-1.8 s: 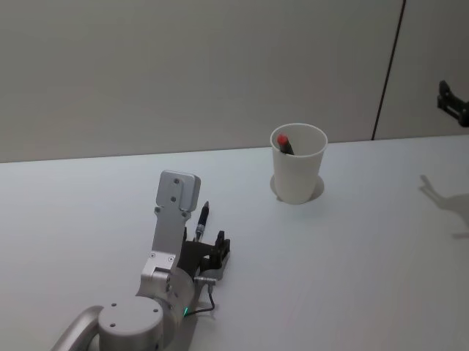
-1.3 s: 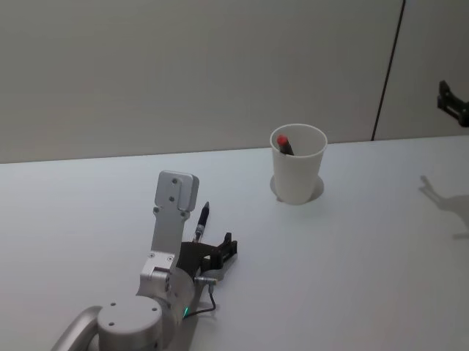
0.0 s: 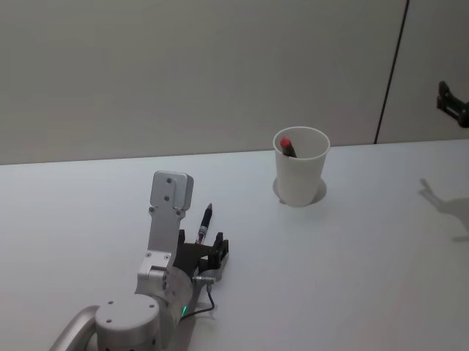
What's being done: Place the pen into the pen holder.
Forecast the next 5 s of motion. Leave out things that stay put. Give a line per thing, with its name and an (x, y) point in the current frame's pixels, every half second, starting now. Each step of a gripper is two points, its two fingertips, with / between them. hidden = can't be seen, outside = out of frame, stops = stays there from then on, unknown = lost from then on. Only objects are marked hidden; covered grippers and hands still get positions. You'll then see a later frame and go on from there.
black pen: (202, 235) (202, 235) (202, 235) (202, 235) (202, 235) (202, 235) (202, 235) (202, 235) (197, 230) (179, 181) (175, 118)
robot's left gripper: (186, 241)/(221, 244) (189, 242)/(219, 244) (191, 242)/(216, 245) (193, 243)/(214, 245) (196, 244)/(212, 245) (198, 244)/(210, 245) (200, 245)/(208, 246) (200, 245)/(208, 246) (192, 233)/(200, 234) (174, 184)/(182, 184) (165, 128)/(174, 127)

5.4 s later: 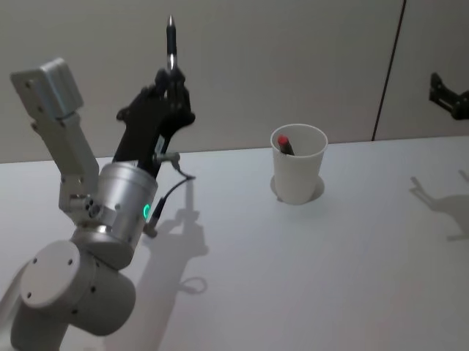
black pen: (172, 67) hidden hidden (211, 4) (234, 17) (258, 31) (224, 16) (207, 20) (217, 31) (226, 40) (228, 42)
robot's left gripper: (170, 74)/(179, 72) outside outside (202, 1)/outside (235, 27)/(245, 29) (252, 39)/(262, 42) (218, 23)/(228, 24) (203, 28)/(213, 29) (216, 44)/(226, 45) (221, 49)/(231, 51) (223, 50)/(233, 52)
robot's right gripper: (434, 75)/outside (414, 51)/(468, 32) (398, 36)/(447, 20) (384, 19)/(426, 16) (365, 3)/(396, 18) outside/(360, 18) outside/(364, 27) outside/(361, 17) outside/(333, 9) outside/(287, 26) (224, 2)/(252, 29)

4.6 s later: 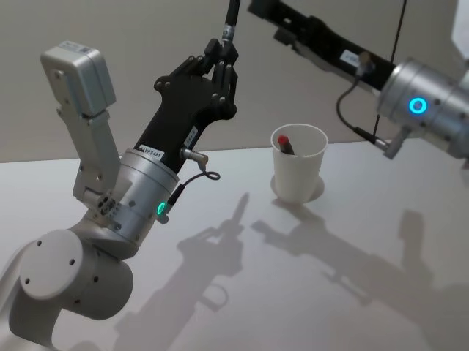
black pen: (227, 41) (229, 42) (229, 42) (229, 42) (226, 42) (226, 41) (224, 41) (225, 41) (276, 7) (355, 13) (408, 21)
robot's left gripper: (221, 49)/(231, 51) (223, 50)/(233, 52) (223, 50)/(233, 53) (223, 50)/(233, 53) (223, 50)/(233, 52) (223, 50)/(233, 52) (222, 50)/(235, 53) (211, 45)/(250, 53) (201, 44)/(259, 56) (198, 41)/(256, 53) outside/(197, 5)
robot's right gripper: (253, 2)/(278, 28) (220, 2)/(248, 29) outside/(234, 22) outside/(224, 15) (212, 3)/(219, 9) (213, 4)/(218, 9) (212, 5)/(217, 9) (214, 3)/(219, 7) outside outside outside

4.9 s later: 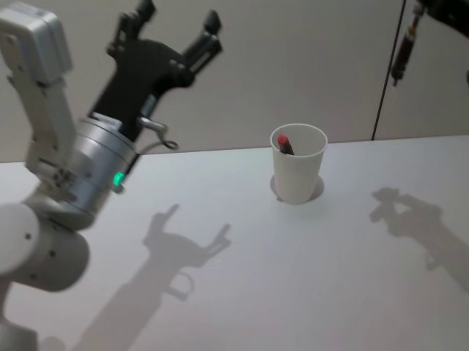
black pen: (415, 19) (380, 28) (344, 36) (303, 60) (280, 87) (288, 115) (287, 128) (285, 141) (284, 152) stops
robot's left gripper: (151, 3)/(213, 19) outside outside outside outside outside outside outside outside (129, 20)/(187, 43) (187, 110)/(235, 134)
robot's right gripper: outside (390, 7)/(398, 6) (332, 12)/(340, 8) (282, 38)/(288, 33) (263, 67)/(269, 62) (271, 83)/(279, 77) (265, 92)/(289, 76) (294, 83)/(337, 57) (372, 84)/(422, 60) (384, 100)/(436, 78) (367, 139)/(417, 121)

